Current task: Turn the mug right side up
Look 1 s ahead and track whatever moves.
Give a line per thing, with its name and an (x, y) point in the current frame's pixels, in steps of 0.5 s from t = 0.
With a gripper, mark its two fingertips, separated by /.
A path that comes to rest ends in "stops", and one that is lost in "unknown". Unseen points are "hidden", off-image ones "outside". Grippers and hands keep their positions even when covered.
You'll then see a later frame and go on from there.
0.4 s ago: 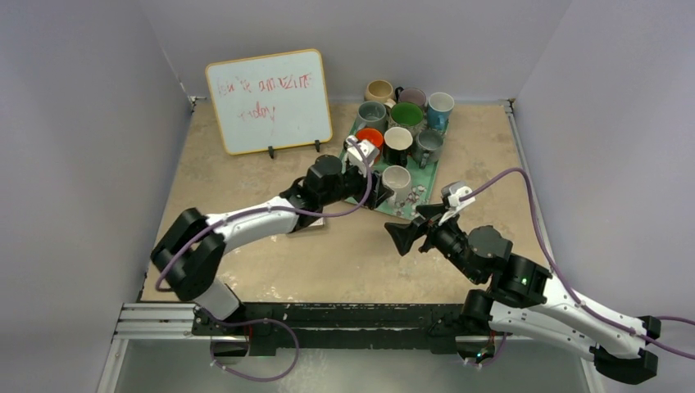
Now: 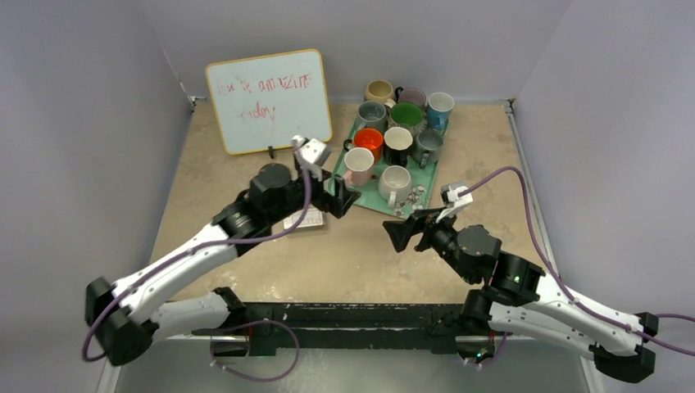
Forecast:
robot's left gripper: (333, 174)/(360, 193) (302, 207)/(326, 227) (295, 213)/(320, 232)

